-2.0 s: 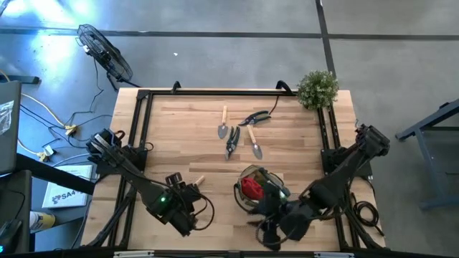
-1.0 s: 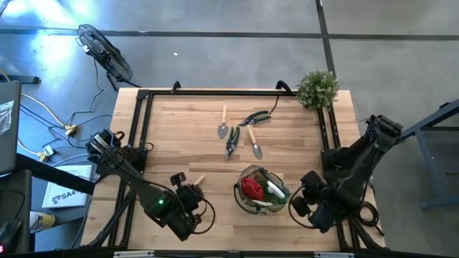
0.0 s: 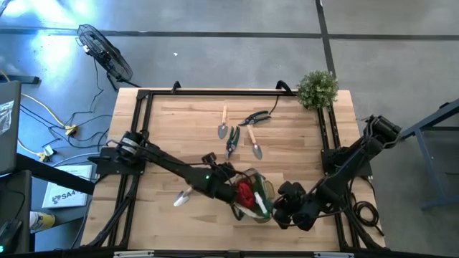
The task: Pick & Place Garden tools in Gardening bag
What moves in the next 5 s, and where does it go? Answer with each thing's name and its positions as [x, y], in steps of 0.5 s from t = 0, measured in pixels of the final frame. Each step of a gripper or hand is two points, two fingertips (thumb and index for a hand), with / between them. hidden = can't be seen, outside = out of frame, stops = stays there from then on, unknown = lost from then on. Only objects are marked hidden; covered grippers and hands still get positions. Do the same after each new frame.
green gardening bag: [253, 196] [250, 201] [248, 201] stops
robot's left gripper: [226, 168]/[226, 168] [228, 168]/[228, 168] [221, 161]/[221, 161] [208, 170]/[208, 170] [196, 193]/[196, 193] [190, 203]/[190, 203] [180, 227]/[180, 227] [178, 233]/[178, 233] [189, 237]/[189, 237] [206, 214]/[206, 214] [195, 172]/[195, 172]
robot's right gripper: [272, 206]/[272, 206] [259, 222]/[259, 222] [258, 232]/[258, 232] [276, 197]/[276, 197] [276, 164]/[276, 163] [278, 126]/[284, 118] [278, 110]/[282, 102] [275, 115]/[278, 107] [270, 115]/[272, 107] [266, 118]/[268, 109] [268, 122]/[269, 114]

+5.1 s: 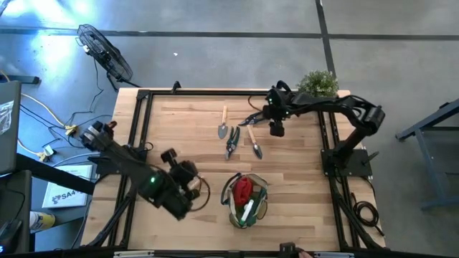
human hand: [299, 256]/[298, 250] [292, 256]/[290, 250] [288, 255]/[285, 249] [288, 253]/[285, 246] [287, 250]/[285, 242] [286, 248]/[285, 239] [284, 247]/[283, 238] [282, 246]/[280, 236] [280, 247]/[278, 237] [275, 248]/[273, 239] [275, 247]/[273, 238]
robot's left gripper: [194, 165]/[194, 165] [196, 150]/[196, 150] [194, 152]/[194, 152] [196, 152]/[196, 152] [197, 153]/[197, 153] [198, 153]/[198, 153] [199, 153]/[199, 153] [198, 156]/[198, 156] [196, 159]/[196, 159] [199, 160]/[199, 160] [201, 161]/[201, 161]
robot's right gripper: [269, 124]/[269, 115] [265, 122]/[264, 114] [264, 126]/[263, 117] [262, 124]/[261, 116] [261, 119]/[261, 111] [260, 118]/[259, 110] [258, 116]/[258, 108] [259, 116]/[259, 108] [259, 116]/[257, 108] [257, 118]/[254, 110] [258, 120]/[255, 113]

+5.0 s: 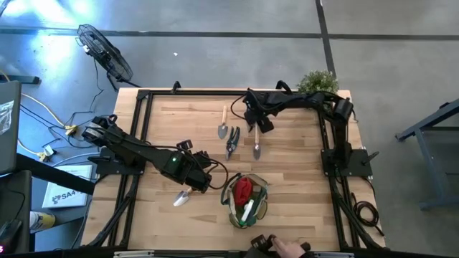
green-handled pruning shears: [255, 116] [254, 116] [252, 114] [253, 114] [272, 127] [278, 162] [283, 197] [286, 220] [279, 200] [276, 197] [276, 197]
human hand: [275, 247]/[273, 238] [278, 252]/[276, 244] [281, 257]/[280, 254] outside outside outside outside outside outside outside outside
robot's left gripper: [201, 161]/[201, 161] [201, 161]/[201, 161] [203, 166]/[203, 166] [205, 170]/[205, 170] [205, 170]/[205, 170] [210, 166]/[210, 166] [220, 184]/[220, 184] [217, 217]/[217, 217] [238, 257]/[238, 257] [252, 247]/[252, 247] [246, 242]/[246, 242]
robot's right gripper: [258, 120]/[255, 113] [259, 123]/[258, 118] [259, 122]/[259, 121] [253, 115]/[253, 114] [279, 139]/[279, 137] [287, 180]/[287, 178] [300, 220]/[299, 218] [286, 223]/[286, 221] [282, 202]/[281, 201] stops

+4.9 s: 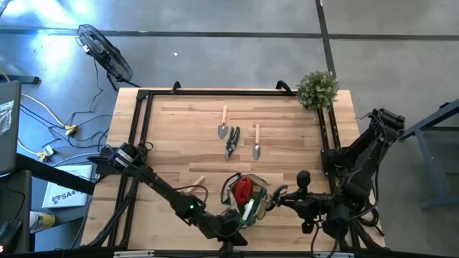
green gardening bag: [245, 200] [245, 199] [245, 198] [245, 193] [245, 189] [245, 189] [245, 189] [245, 189] [246, 189] [247, 184] [242, 174]
robot's left gripper: [247, 245]/[247, 245] [244, 234]/[244, 234] [240, 225]/[240, 225] [230, 214]/[230, 214] [218, 199]/[218, 199] [215, 213]/[215, 213] [241, 235]/[241, 235] [240, 225]/[240, 225] [236, 219]/[236, 219] [230, 207]/[230, 207] [220, 184]/[220, 184]

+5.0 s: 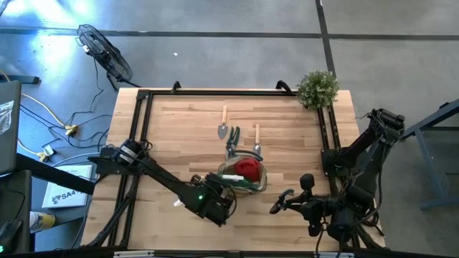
green-handled pruning shears: [281, 201] [283, 187] [279, 185] [275, 181] [273, 177] [270, 172] [269, 173] [268, 175] [266, 177] [264, 179] [261, 182]
robot's left gripper: [220, 184]/[220, 184] [218, 197]/[218, 197] [215, 205]/[215, 205] [216, 212]/[216, 212] [216, 218]/[216, 218] stops
robot's right gripper: [286, 204]/[286, 203] [287, 188]/[287, 187] [279, 182]/[279, 182] [279, 177]/[278, 177] [279, 167]/[278, 167] [274, 166]/[273, 167] [271, 161]/[270, 162] [271, 162]/[270, 163] [268, 170]/[267, 171] [266, 172]/[265, 173] [261, 179]/[259, 180]

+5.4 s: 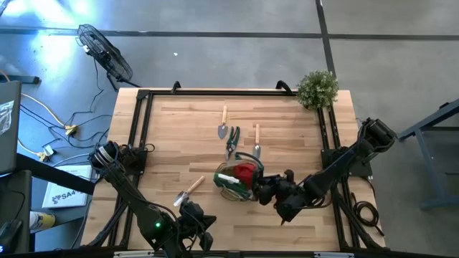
green gardening bag: [238, 178] [237, 182] [235, 184] [232, 184] [229, 184] stops
green-handled pruning shears: [259, 183] [256, 186] [253, 188] [249, 186] [245, 186] [244, 188] stops
robot's left gripper: [217, 218]/[217, 218] [217, 219]/[217, 219] [217, 221]/[217, 221] [217, 223]/[217, 223] [217, 223]/[217, 223] [217, 223]/[217, 223] [217, 223]/[217, 223] [217, 223]/[217, 223] [217, 223]/[217, 223] [213, 226]/[213, 226] [203, 211]/[203, 211]
robot's right gripper: [259, 179]/[258, 180] [257, 184]/[255, 185] [254, 186]/[251, 188] [253, 179]/[249, 181] [248, 178]/[245, 180] [248, 184]/[245, 184] [249, 185]/[244, 186] [248, 179]/[243, 177] [254, 176]/[251, 174] [274, 186]/[279, 178] [291, 216]/[294, 200]

